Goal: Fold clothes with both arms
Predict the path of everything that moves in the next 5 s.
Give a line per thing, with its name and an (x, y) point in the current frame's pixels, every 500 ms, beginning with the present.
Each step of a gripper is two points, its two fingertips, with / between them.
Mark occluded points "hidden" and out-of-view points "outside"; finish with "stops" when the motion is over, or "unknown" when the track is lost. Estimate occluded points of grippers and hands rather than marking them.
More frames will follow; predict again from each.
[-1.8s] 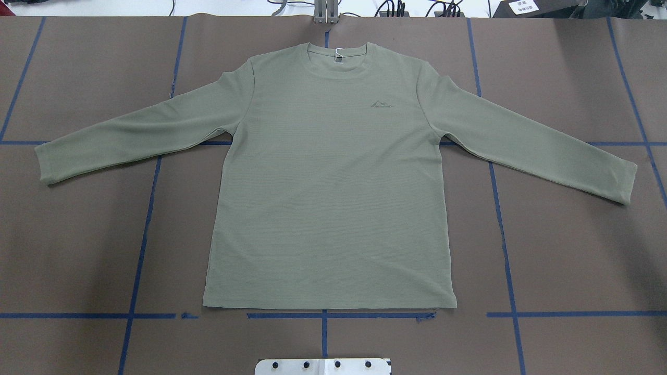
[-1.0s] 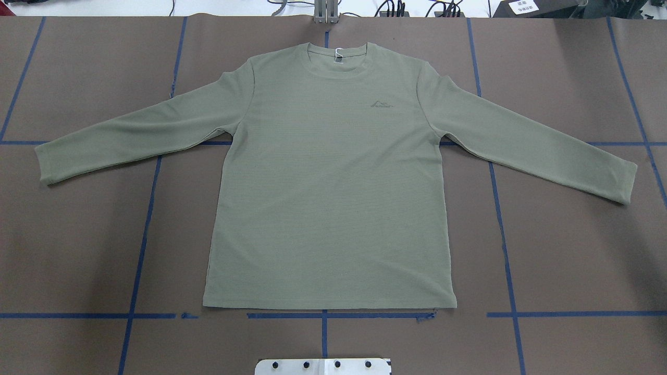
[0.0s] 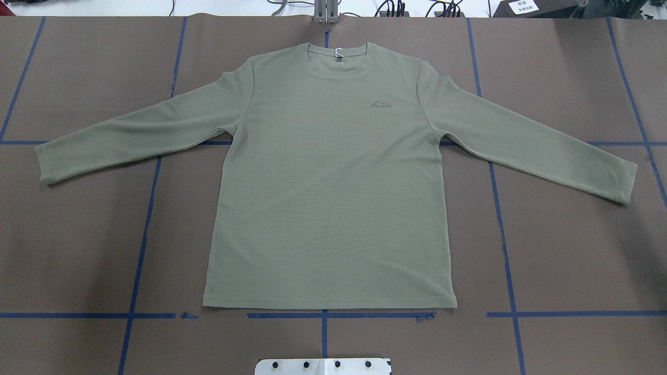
sage green long-sleeve shirt: (332, 174) (332, 174) (332, 174) (332, 174) (332, 174) (332, 174) (329, 174) (323, 174) (312, 176) (304, 177) (303, 177)
robot's right gripper: outside (625, 161)/(655, 161) (618, 163)/(647, 164) (617, 164)/(643, 165) (619, 167)/(640, 168) (626, 165)/(627, 166) (612, 149)/(613, 149) (538, 129)/(539, 129) (385, 99)/(386, 100) (270, 96)/(271, 96) (247, 95)/(248, 96)

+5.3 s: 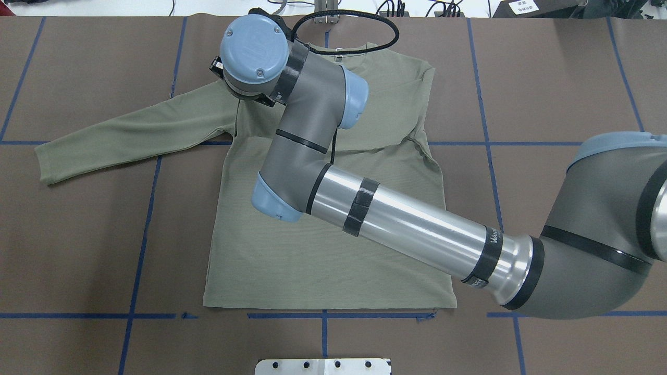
robot's left gripper: outside outside outside outside outside/(8, 155) (3, 150)/(30, 154) (16, 153)/(38, 155) (29, 155)/(48, 158) (38, 157)/(56, 160) stops
robot's right gripper: (241, 90)/(242, 91) (236, 89)/(237, 89) (224, 87)/(243, 98) (240, 80)/(276, 102) (344, 80)/(377, 103) (433, 94)/(465, 114) (455, 102)/(487, 122) stops

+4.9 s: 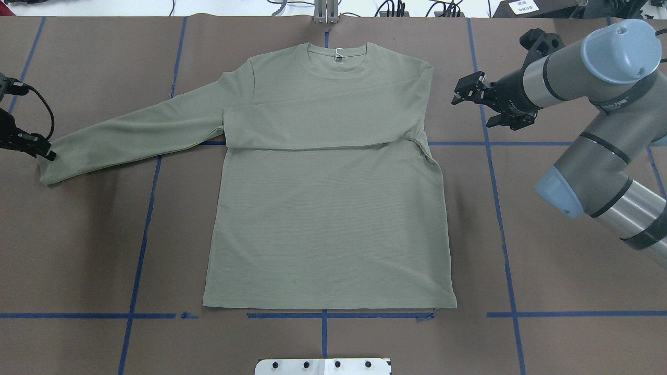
sage green long-sleeve shirt: (303, 177) (304, 177) (307, 176) (321, 179) (329, 181) stops
robot's left gripper: (40, 156)/(55, 158) (51, 147)/(51, 147) (83, 117)/(83, 117) (218, 98)/(218, 98) (349, 88)/(350, 87) (408, 111)/(409, 111) (407, 122)/(411, 120) (395, 128)/(424, 113) (323, 132)/(352, 121) (268, 138)/(294, 131) (261, 141)/(287, 134)
robot's right gripper: (454, 102)/(486, 123) (454, 102)/(486, 123) (461, 104)/(493, 125) (505, 116)/(538, 132) (548, 128)/(581, 143) (559, 127)/(591, 142) (561, 126)/(593, 142) (553, 126)/(584, 143) (476, 172)/(507, 191) (418, 257)/(451, 276) (421, 290)/(450, 307)

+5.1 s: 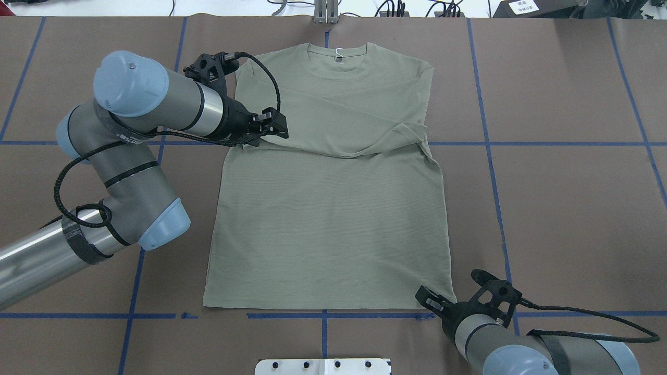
robot's left gripper: (260, 141)/(287, 134) (260, 142)/(287, 134) (259, 143)/(286, 136) (259, 143)/(286, 136) (255, 146)/(282, 138) (238, 169)/(263, 158) (205, 247)/(231, 236) (200, 288)/(227, 277) (203, 294)/(224, 285) (202, 299)/(223, 291) (206, 300)/(218, 295)
robot's right gripper: (423, 291)/(452, 308) (430, 291)/(457, 308) (434, 294)/(460, 309) (439, 296)/(456, 306) (444, 299)/(446, 300) (441, 298)/(443, 299) stops

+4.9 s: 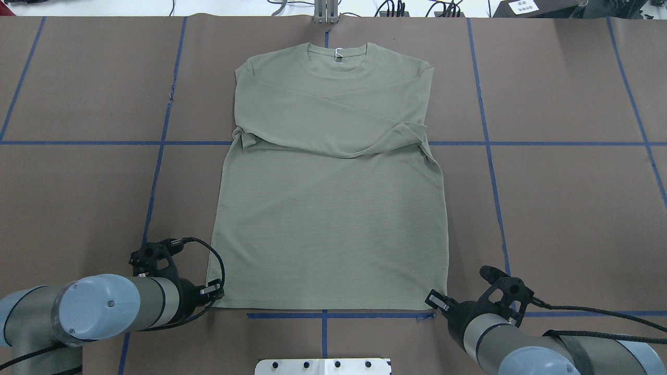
sage green long-sleeve shirt: (331, 182) (332, 191) (332, 199) (331, 186) (329, 173) (328, 159) (327, 145) (328, 141) stops
robot's left gripper: (203, 300)/(221, 293) (212, 299)/(213, 299) (209, 331)/(211, 331) (205, 317)/(206, 316) (209, 257)/(210, 256) (211, 168)/(212, 167) (208, 120)/(209, 120) (219, 106)/(220, 106) (218, 102)/(219, 101) stops
robot's right gripper: (438, 298)/(439, 298) (437, 298)/(438, 298) (455, 310)/(456, 311) (462, 291)/(464, 291) (434, 246)/(435, 247) (435, 175)/(436, 176) (434, 110)/(435, 111) (425, 88)/(426, 89) (424, 79)/(425, 79) (428, 75)/(429, 75) (418, 80)/(426, 84)

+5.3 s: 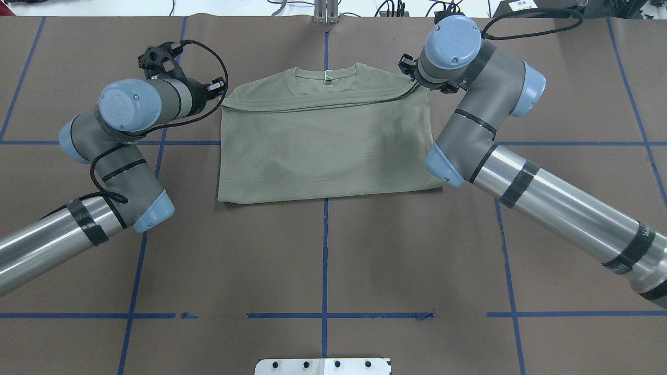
sage green long-sleeve shirt: (329, 135) (329, 135) (329, 135) (329, 135) (329, 135) (329, 135) (332, 140) (350, 170) (369, 200) (385, 227) (388, 234)
robot's left gripper: (214, 95)/(223, 91) (214, 89)/(222, 85) (213, 89)/(222, 85) (213, 89)/(222, 84) (213, 89)/(222, 85) (213, 89)/(222, 85) (213, 89)/(222, 85) (227, 93)/(235, 89) (244, 119)/(253, 113) (250, 133)/(260, 126) (261, 150)/(271, 142)
robot's right gripper: (415, 80)/(430, 87) (435, 113)/(458, 125) (429, 146)/(451, 163) (428, 155)/(449, 171) (428, 166)/(449, 181) (432, 171)/(450, 183) (441, 180)/(442, 180) (458, 222)/(459, 222) (463, 299)/(464, 300) (466, 351)/(467, 352) (463, 355)/(477, 364)

